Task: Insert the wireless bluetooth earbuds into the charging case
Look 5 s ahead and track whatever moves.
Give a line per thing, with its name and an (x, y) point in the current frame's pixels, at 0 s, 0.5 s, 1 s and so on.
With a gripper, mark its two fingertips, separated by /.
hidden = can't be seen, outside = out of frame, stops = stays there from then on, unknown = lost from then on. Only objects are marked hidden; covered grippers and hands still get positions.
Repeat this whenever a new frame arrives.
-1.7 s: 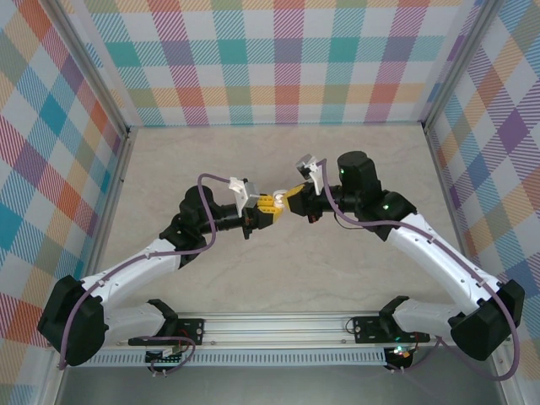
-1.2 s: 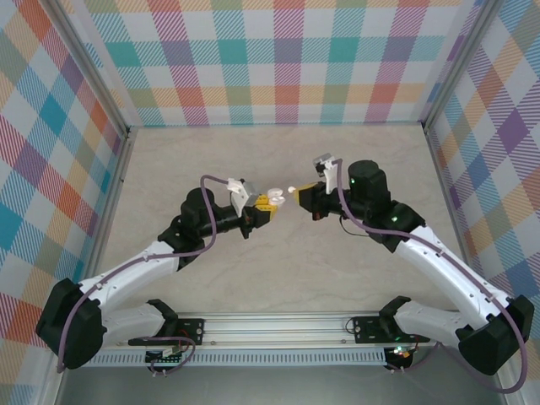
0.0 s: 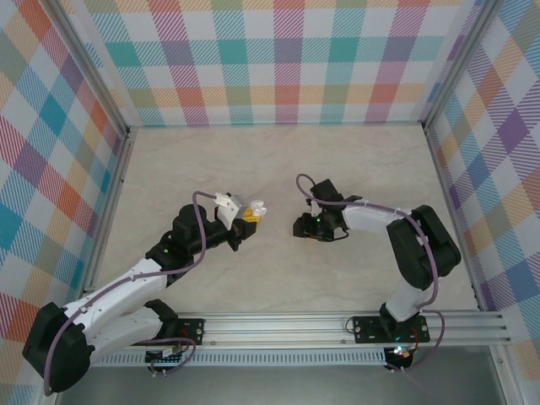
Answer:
white earbud: hidden (302, 233) (302, 233) (302, 233) (302, 233) (302, 233) (301, 231) (293, 203) (281, 179) (264, 198) (260, 202)
robot's right gripper: (296, 234)/(307, 236) (297, 219)/(306, 220) (300, 228)/(308, 228) (297, 231)/(304, 230) (298, 229)/(305, 228) (299, 233)/(303, 232) (300, 230)/(302, 230) (295, 193)/(296, 193) (284, 177)/(284, 177) (267, 194)/(267, 193) (262, 197)/(262, 196)

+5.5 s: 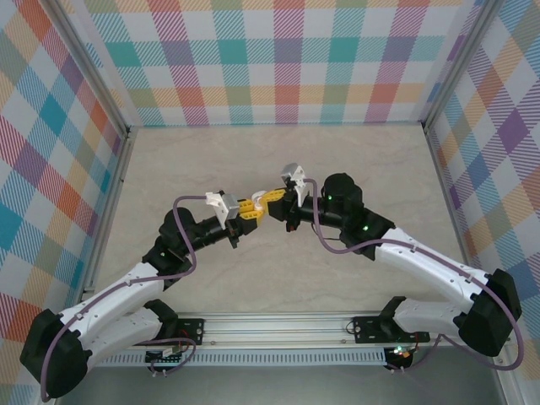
white charging case: (259, 202) (259, 202) (264, 204) (269, 206) (277, 206) (290, 202) (292, 200) (290, 200) (288, 200) (285, 203) (284, 203)
white earbud: (260, 203) (258, 205) (263, 207) (267, 208) (275, 208) (289, 204) (290, 201) (289, 201) (287, 201) (283, 204) (282, 204)
white earbud: hidden hidden hidden hidden (335, 202) (335, 202) (334, 203) (330, 202) (330, 202) (324, 209) (325, 210)
robot's left gripper: (260, 207)/(263, 211) (260, 207)/(263, 211) (260, 207)/(262, 211) (261, 210)/(263, 213) (275, 214)/(278, 217) (291, 205)/(293, 209) (291, 207)/(293, 210) (289, 205)/(291, 209) (287, 205)/(289, 209) (284, 209)/(286, 212) (282, 210)/(284, 213)
robot's right gripper: (262, 200)/(263, 199) (261, 204)/(266, 196) (266, 188)/(275, 179) (322, 166)/(337, 167) (329, 192)/(340, 196) (329, 194)/(340, 198) (322, 201)/(331, 206) (317, 181)/(326, 184) (321, 197)/(330, 198) (318, 208)/(327, 212) (322, 207)/(331, 211)

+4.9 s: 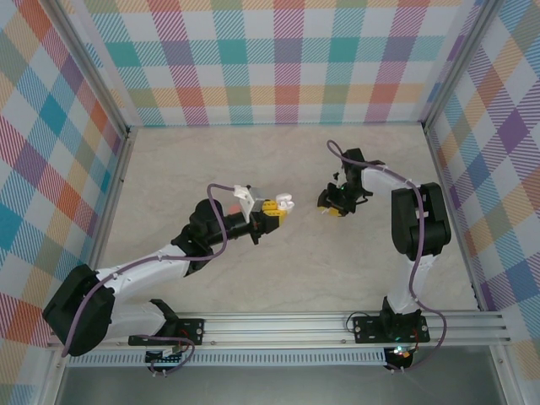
white charging case: (284, 203) (282, 204) (281, 206) (281, 206) (280, 206) (280, 205) (281, 205) (285, 203) (290, 193) (291, 189) (293, 186)
white earbud: (283, 204) (280, 206) (279, 207) (279, 208) (279, 208) (278, 208) (280, 207) (283, 205) (289, 196) (291, 192) (292, 188)
white earbud: (325, 210) (325, 211) (326, 211) (326, 212) (326, 213) (326, 211) (325, 209) hidden (314, 173) (308, 175) (302, 176)
robot's left gripper: (283, 209)/(285, 212) (280, 210)/(282, 213) (280, 211)/(282, 214) (280, 211)/(282, 215) (279, 211)/(281, 215) (278, 211)/(281, 215) (279, 212)/(281, 216) (281, 213)/(283, 216) (290, 199)/(292, 203) (293, 191)/(295, 194) (293, 190)/(296, 194)
robot's right gripper: (320, 208)/(329, 212) (326, 207)/(332, 210) (325, 206)/(332, 210) (323, 210)/(330, 213) (324, 211)/(330, 214) (325, 211)/(328, 213) (324, 203)/(327, 204) (328, 186)/(329, 187) (315, 177)/(316, 177) (310, 183)/(311, 183) (302, 180)/(302, 180)

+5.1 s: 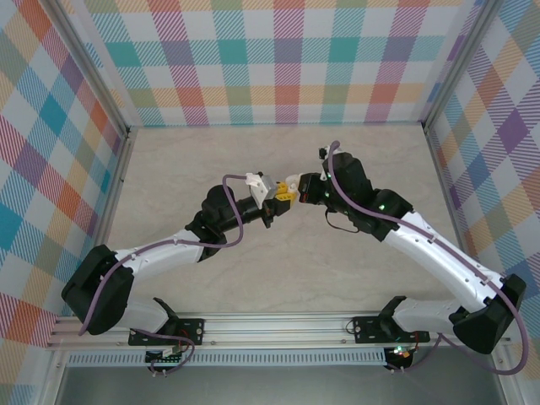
white charging case: (293, 185) (292, 184) (291, 184) (289, 181) hidden (289, 183) (292, 191) (293, 195) (292, 196) (289, 194) (287, 193)
white earbud: (300, 176) hidden hidden hidden hidden hidden (298, 192) (298, 196) hidden hidden hidden
robot's left gripper: (293, 190)/(296, 194) (293, 190)/(295, 194) (292, 190)/(294, 194) (291, 187)/(293, 191) (292, 188)/(294, 192) (290, 186)/(293, 190) (290, 197)/(292, 202) (290, 204)/(292, 208) (290, 198)/(292, 203) (289, 196)/(291, 200) (285, 194)/(288, 198)
robot's right gripper: (301, 181)/(301, 181) (299, 184)/(299, 184) (294, 184)/(299, 184) (288, 183)/(295, 182) (280, 185)/(287, 185) (287, 166)/(295, 166) (299, 153)/(309, 154) (284, 166)/(288, 166) (282, 170)/(284, 171) (284, 176)/(285, 176) (285, 181)/(286, 181)

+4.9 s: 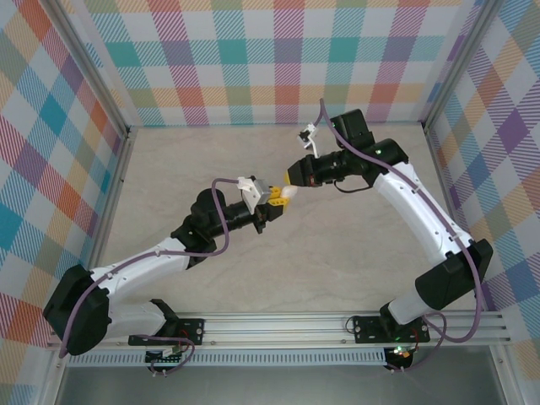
white charging case: (288, 192) (288, 193) (289, 190) (287, 184) (294, 191) hidden hidden hidden hidden hidden (300, 198)
robot's left gripper: (286, 195)/(288, 199) (285, 198)/(287, 202) (285, 188)/(287, 191) (283, 185)/(285, 187) (292, 192)/(294, 194) (293, 191)/(294, 193) (288, 189)/(294, 194) (222, 190)/(249, 191) (194, 211)/(222, 205) (192, 212)/(221, 207) (191, 194)/(220, 190)
robot's right gripper: (284, 181)/(286, 181) (286, 186)/(287, 186) (299, 182)/(305, 179) (305, 197)/(319, 178) (288, 206)/(298, 179) (290, 201)/(295, 181) (290, 199)/(294, 184) (292, 201)/(298, 189) (296, 199)/(304, 194) (293, 204)/(307, 197) (297, 183)/(321, 171)

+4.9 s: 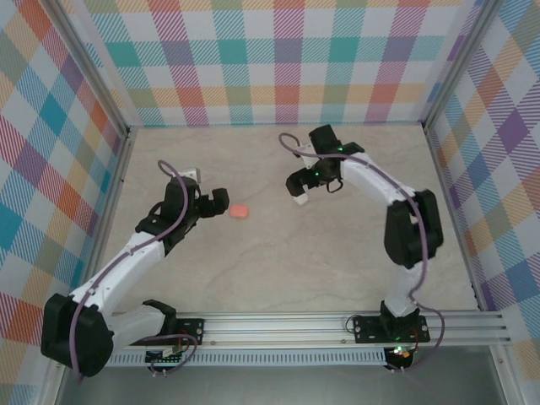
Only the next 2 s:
robot's left gripper: (191, 198)/(221, 194) (192, 180)/(222, 181) (181, 188)/(210, 189) (168, 202)/(197, 200) (175, 203)/(203, 202)
robot's right gripper: (293, 188)/(316, 177) (335, 190)/(365, 184) (365, 202)/(395, 204) (365, 200)/(395, 203) (364, 186)/(393, 189)

